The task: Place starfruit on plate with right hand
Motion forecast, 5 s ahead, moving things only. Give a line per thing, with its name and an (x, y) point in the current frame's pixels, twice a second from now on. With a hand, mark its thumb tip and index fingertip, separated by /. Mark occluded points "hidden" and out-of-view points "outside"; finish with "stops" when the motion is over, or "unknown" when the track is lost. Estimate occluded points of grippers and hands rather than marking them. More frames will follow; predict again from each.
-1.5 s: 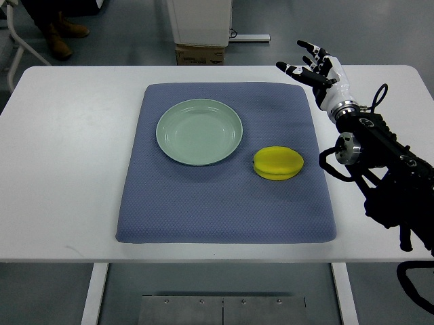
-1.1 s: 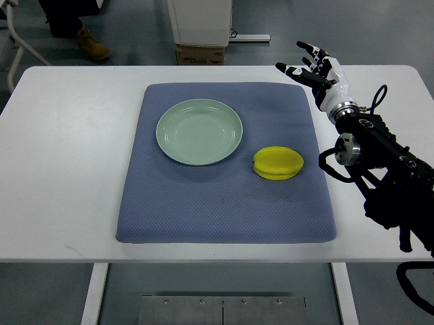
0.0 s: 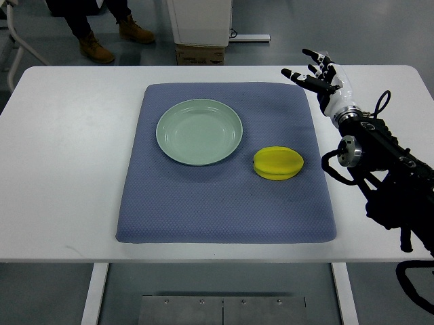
five-fingered robot hand: (281, 70)/(302, 50) (283, 71)/(304, 53) (286, 63)/(307, 46) (283, 70)/(301, 48) (285, 80)/(297, 48) (279, 110)/(276, 68) (274, 140)/(261, 101) (269, 163)/(251, 125) (267, 176)/(245, 140) (269, 182)/(249, 148) (272, 179)/(256, 149)

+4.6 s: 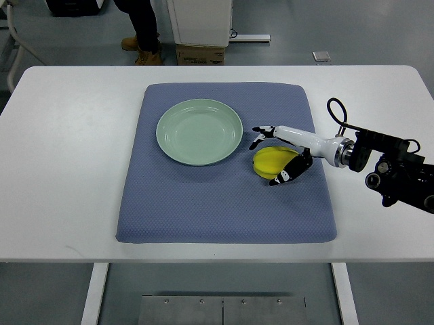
yellow starfruit: (278, 163) (280, 163) (281, 133) (240, 104) (224, 101) (214, 125) (208, 138) (205, 144) stops
five-fingered robot hand: (270, 183)/(250, 149) (273, 179)/(258, 149) (272, 146)/(261, 118) (230, 118)/(221, 87) (213, 115)/(208, 85) (205, 138)/(198, 110) (203, 148)/(195, 116) (202, 146)/(193, 109) (207, 116)/(207, 79) (251, 83)/(265, 55) (280, 67)/(298, 47)

